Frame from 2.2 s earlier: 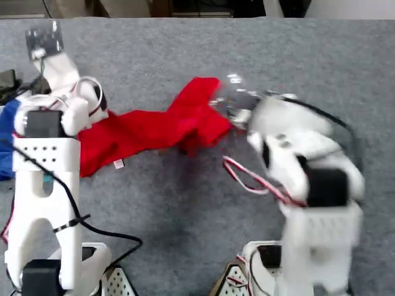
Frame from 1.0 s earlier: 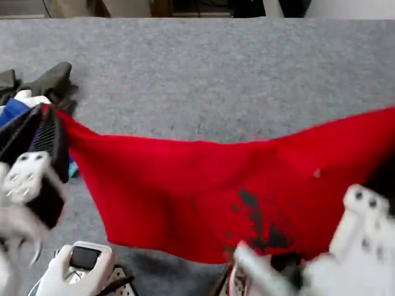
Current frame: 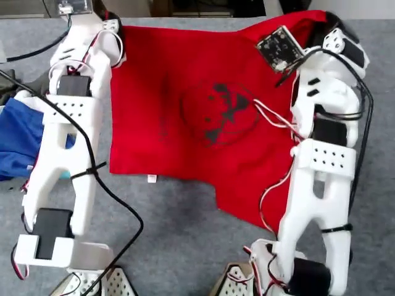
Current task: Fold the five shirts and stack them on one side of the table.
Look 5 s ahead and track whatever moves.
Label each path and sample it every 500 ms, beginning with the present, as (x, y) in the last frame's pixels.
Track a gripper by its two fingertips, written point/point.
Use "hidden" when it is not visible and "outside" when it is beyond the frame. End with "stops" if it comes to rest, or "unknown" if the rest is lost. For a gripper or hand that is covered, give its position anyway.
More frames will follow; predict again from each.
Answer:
red T-shirt: (214, 115) (215, 143) (218, 156) (220, 158) (219, 159) (218, 160) (218, 159) (221, 154) (219, 151) stops
left gripper: (104, 15)/(109, 15) (113, 88)/(118, 88) (120, 132)/(125, 132) (124, 145)/(130, 145) (126, 150)/(133, 150) (123, 133)/(138, 132) (132, 121)/(138, 121) (136, 113)/(141, 113) (131, 108)/(137, 108) (135, 105)/(141, 105) (143, 114)/(149, 115)
right gripper: (322, 17)/(329, 14) (301, 89)/(307, 86) (290, 150)/(296, 148) (287, 176)/(294, 174) (285, 183)/(293, 182) (293, 181)/(304, 181) (294, 154)/(301, 152) (291, 142)/(297, 139) (292, 135)/(298, 132) (290, 136)/(295, 133) (277, 166)/(282, 158)

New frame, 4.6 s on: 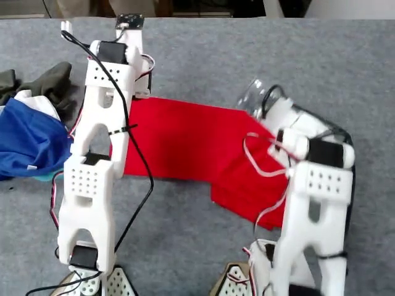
left gripper: (136, 105)/(142, 105) (144, 117)/(151, 117) (153, 128)/(159, 129) stops
right gripper: (289, 137)/(294, 133) (275, 173)/(279, 164) (260, 210)/(263, 194) (259, 219)/(262, 200) (259, 216)/(261, 203) (259, 213)/(260, 207) (262, 191)/(264, 186) (265, 163)/(267, 158) (267, 157)/(269, 149) (269, 152)/(271, 140) (264, 177)/(267, 160)

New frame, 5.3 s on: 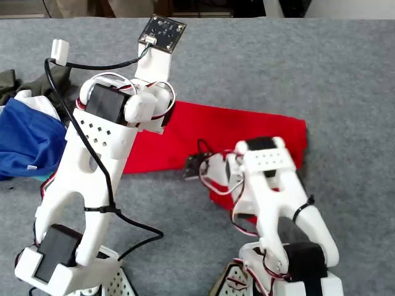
red T-shirt: (218, 150) (218, 150) (216, 148) (213, 145) (207, 139) stops
left gripper: (152, 129)/(158, 131) (152, 129)/(158, 131) (152, 129)/(158, 131) (152, 129)/(158, 131) (152, 129)/(158, 131) (152, 129)/(158, 131) (140, 125)/(152, 125) (121, 116)/(142, 114) (105, 113)/(131, 109) (101, 125)/(123, 122) (104, 128)/(127, 126)
right gripper: (250, 217)/(255, 196) (246, 222)/(248, 202) (250, 208)/(252, 196) (253, 187)/(254, 181) (253, 143)/(255, 138) (254, 130)/(256, 123) (268, 126)/(272, 121) (292, 129)/(296, 127) (310, 131)/(316, 133) stops

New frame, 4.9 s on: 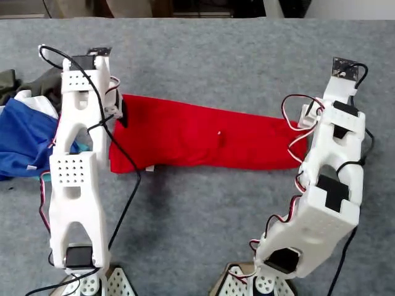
red T-shirt: (205, 137) (205, 137) (204, 137) (197, 137) (195, 136) (220, 139) (233, 142) (239, 144) (245, 146) (245, 146) (242, 144)
left gripper: (104, 128)/(126, 126) (107, 127)/(129, 125) (109, 132)/(128, 131) (111, 132)/(117, 132) (124, 130)/(129, 130) (201, 138)/(207, 139) (243, 143)/(249, 145) (260, 146)/(267, 148) (278, 149)/(285, 151) (225, 110)/(231, 109) (213, 119)/(218, 117)
right gripper: (310, 131)/(316, 133) (310, 131)/(316, 133) (313, 131)/(319, 133) (330, 135)/(336, 137) (355, 139)/(360, 143) (360, 140)/(365, 144) stops

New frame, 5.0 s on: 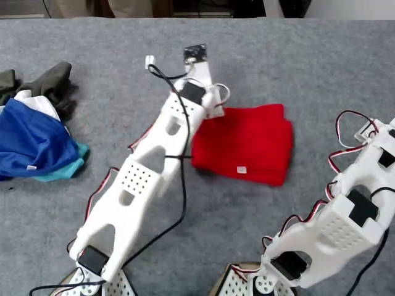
red T-shirt: (242, 144) (238, 140) (239, 140) (242, 140) (249, 140) stops
left gripper: (213, 119)/(218, 117) (202, 113)/(208, 112) (193, 110)/(199, 109) (187, 109)/(193, 107) (189, 109)/(195, 107) (189, 108)/(195, 107) (177, 115)/(183, 115) (143, 121)/(149, 121) (118, 130)/(124, 131) (106, 144)/(112, 144) (101, 151)/(107, 151)
right gripper: (362, 141)/(367, 144) (350, 136)/(355, 139) (301, 123)/(307, 124) (276, 126)/(281, 125) (288, 126)/(294, 125) (296, 118)/(302, 117) (317, 137)/(323, 134) (294, 163)/(304, 163) (277, 173)/(290, 178) (267, 160)/(282, 171) (263, 154)/(278, 168)

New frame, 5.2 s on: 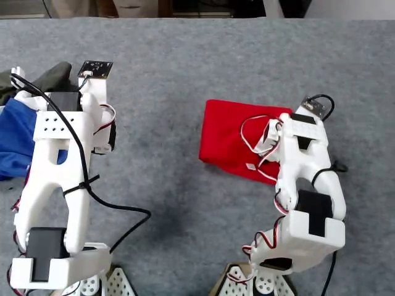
red T-shirt: (250, 141) (249, 140) (287, 171) (324, 202) (361, 233) stops
left gripper: (101, 152)/(107, 152) (101, 152)/(107, 152) (101, 150)/(107, 150) (101, 149)/(107, 149) (101, 147)/(107, 148) (23, 148)/(35, 139) (1, 165)/(10, 151) (1, 164)/(8, 156) stops
right gripper: (263, 154)/(278, 168) (269, 158)/(276, 164) outside outside outside outside outside outside outside outside (310, 166)/(318, 170)

